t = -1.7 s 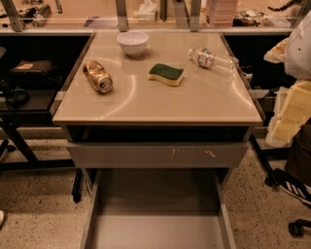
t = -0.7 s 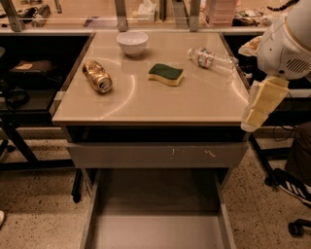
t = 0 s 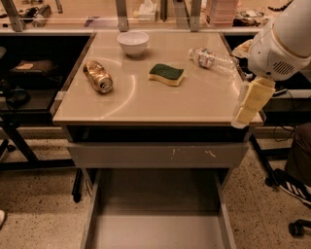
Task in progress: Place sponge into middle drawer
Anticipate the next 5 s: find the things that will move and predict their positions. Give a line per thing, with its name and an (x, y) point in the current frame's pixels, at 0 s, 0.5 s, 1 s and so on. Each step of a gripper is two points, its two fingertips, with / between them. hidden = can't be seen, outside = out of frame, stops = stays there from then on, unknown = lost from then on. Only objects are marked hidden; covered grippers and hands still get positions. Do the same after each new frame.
robot gripper: (238, 125)/(234, 53) (221, 112)/(228, 50) (209, 107)/(221, 52) (199, 104)/(211, 54) (185, 98)/(197, 53) (177, 93)/(188, 53) (171, 91)/(182, 56) (168, 91)/(178, 60) (166, 91)/(175, 63) (163, 85)/(171, 68) (163, 85)/(171, 69)

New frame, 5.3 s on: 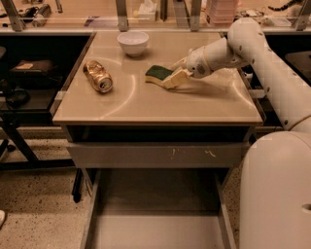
green and yellow sponge: (163, 77) (168, 80) (181, 83) (193, 99) (205, 114) (212, 135) (210, 165) (202, 180) (197, 187) (186, 200) (176, 208)
robot gripper: (163, 85)/(171, 69) (169, 89)/(176, 71) (183, 97)/(189, 74) (195, 113)/(201, 89) (206, 130)/(214, 103) (213, 152)/(220, 123) (211, 183)/(214, 152) (204, 197)/(206, 168) (199, 204)/(201, 176) (188, 214)/(191, 189) (179, 220)/(183, 198)

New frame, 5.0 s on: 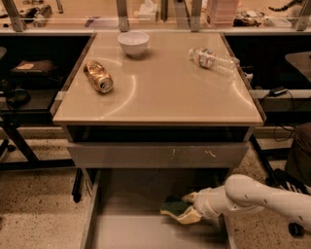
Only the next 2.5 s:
green and yellow sponge: (176, 208) (172, 210) stops
robot gripper: (179, 220)/(183, 198) (173, 222)/(178, 201) (172, 223)/(176, 202) (171, 223)/(176, 202) (171, 224)/(176, 202) (174, 232)/(181, 195)

